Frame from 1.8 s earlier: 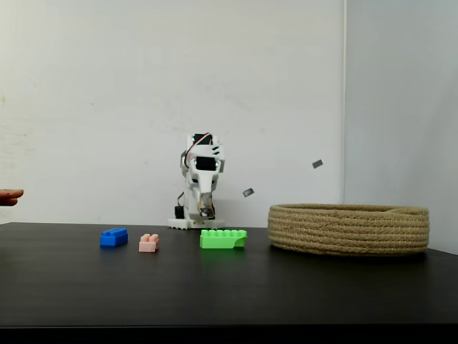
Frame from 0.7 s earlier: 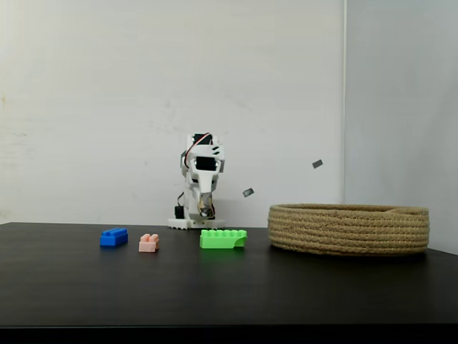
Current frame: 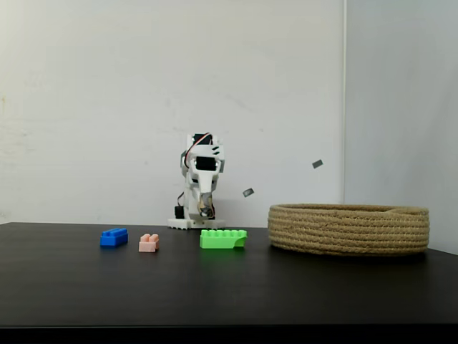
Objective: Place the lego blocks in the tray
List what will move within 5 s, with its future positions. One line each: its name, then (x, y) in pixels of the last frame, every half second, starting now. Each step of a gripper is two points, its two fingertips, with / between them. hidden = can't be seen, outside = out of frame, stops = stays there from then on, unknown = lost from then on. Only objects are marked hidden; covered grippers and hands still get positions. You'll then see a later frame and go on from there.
green lego block: (223, 239) (223, 239) (223, 239) (223, 239) (222, 237) (218, 228) (214, 218) (230, 191) (285, 169) hidden hidden
gripper: (204, 208)/(204, 208) (206, 208)/(206, 208) (208, 214)/(208, 213) (206, 226)/(204, 219) (211, 233)/(207, 219) (220, 253)/(219, 242) (220, 250)/(220, 248) (227, 199)/(226, 196) (287, 162)/(287, 155) (300, 172)/(301, 144) (192, 201)/(169, 191)

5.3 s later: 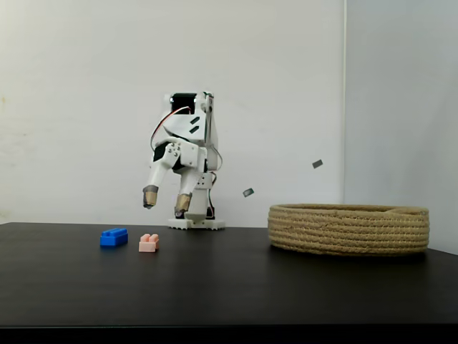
pink lego block: (149, 243) (149, 243) (149, 243) (181, 244) (181, 244) (181, 244) (181, 244) (179, 244) (182, 242) (186, 241) (187, 242)
gripper: (183, 220)/(157, 212) (182, 237)/(143, 227) (174, 255)/(136, 246) (165, 253)/(164, 253) (178, 222)/(155, 201) (190, 225)/(190, 203) (176, 254)/(180, 238) (177, 261)/(179, 255) (181, 261)/(182, 258) (183, 262)/(185, 258) (185, 264)/(190, 259)

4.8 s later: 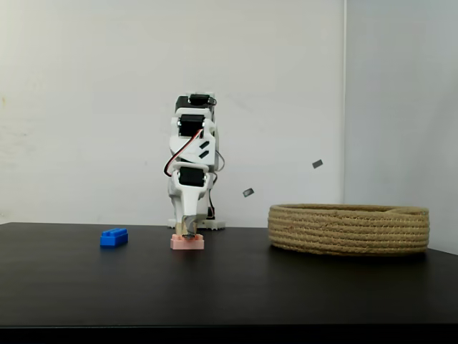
pink lego block: (187, 242) (188, 241) (200, 224) (247, 152) (302, 153) hidden hidden hidden hidden hidden hidden
gripper: (185, 263)/(189, 258) (188, 268)/(190, 267) (196, 247)/(196, 246) (247, 155)/(248, 147) (297, 156)/(299, 148) (277, 170)/(288, 126) (197, 168)/(211, 130) (153, 207)/(158, 191) (143, 235)/(153, 232) (123, 233)/(144, 233) (150, 235)/(104, 231)

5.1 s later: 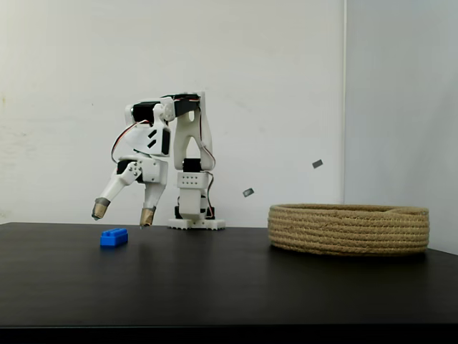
blue lego block: (114, 238) (109, 238) (107, 236) (123, 208) (225, 171) (306, 168) hidden hidden hidden hidden hidden
gripper: (146, 236)/(100, 230) (125, 239)/(79, 228) (123, 254)/(108, 250) (129, 237)/(119, 234) (238, 161)/(234, 156) (319, 170)/(320, 163) (296, 177)/(302, 154) (225, 172)/(225, 172) (205, 213)/(205, 213) (202, 218)/(202, 218) (203, 218)/(203, 218)

